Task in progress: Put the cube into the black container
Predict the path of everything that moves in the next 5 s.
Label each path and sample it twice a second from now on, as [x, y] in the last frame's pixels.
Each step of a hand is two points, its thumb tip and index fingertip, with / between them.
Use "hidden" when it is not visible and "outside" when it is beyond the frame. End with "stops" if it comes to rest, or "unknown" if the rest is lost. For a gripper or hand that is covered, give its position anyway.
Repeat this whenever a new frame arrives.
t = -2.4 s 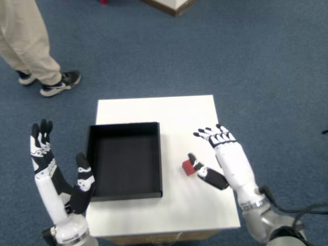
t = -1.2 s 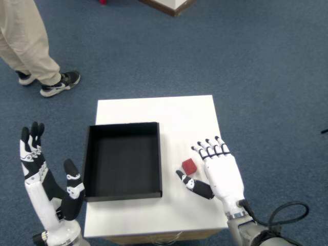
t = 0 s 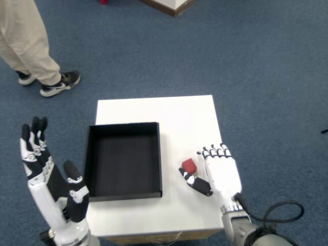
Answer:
left robot hand: [67, 163]/[26, 126] [73, 164]/[31, 127] [79, 165]/[37, 128] [85, 166]/[42, 129] [85, 167]/[40, 130] [86, 166]/[44, 129] [83, 166]/[43, 129] [81, 168]/[41, 131] [85, 169]/[44, 131] [94, 170]/[54, 131] [89, 168]/[47, 130]
right robot hand: [180, 169]/[198, 153] [180, 173]/[197, 157] [180, 177]/[197, 161] [179, 181]/[196, 165] [176, 176]/[194, 161] [173, 173]/[190, 158] [173, 171]/[191, 157] [180, 172]/[195, 160] [185, 173]/[196, 163] [185, 174]/[197, 166] [182, 170]/[195, 161]

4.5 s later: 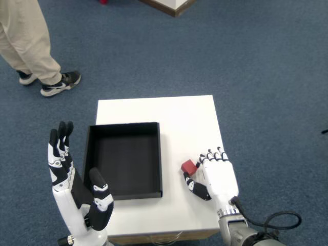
red cube: [189, 168] [186, 163] [183, 158] [177, 146] [159, 134] [144, 123] [132, 137] [131, 149] [135, 161] [140, 160] [145, 155]
left robot hand: [94, 170]/[54, 131] [89, 168]/[47, 130] [84, 166]/[41, 129] [79, 164]/[35, 126] [67, 160]/[22, 120] [70, 158]/[27, 119] [86, 160]/[46, 122] [94, 161]/[55, 122] [83, 167]/[43, 133] [78, 170]/[37, 139] [75, 173]/[33, 143]
right robot hand: [185, 174]/[197, 166] [182, 170]/[195, 161] [180, 166]/[193, 157] [173, 155]/[186, 145] [156, 143]/[170, 131] [140, 134]/[155, 120] [130, 147]/[144, 131] [128, 160]/[140, 143] [135, 171]/[143, 155] [136, 175]/[143, 155] [135, 177]/[143, 152]

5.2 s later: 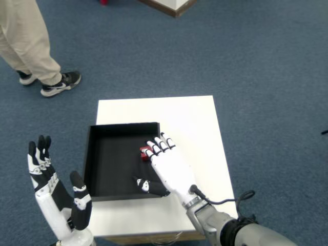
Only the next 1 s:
left robot hand: [74, 174]/[32, 144] [60, 177]/[19, 147] [45, 179]/[5, 151]
right robot hand: [135, 178]/[142, 151] [165, 159]/[169, 136] [196, 140]/[195, 122]

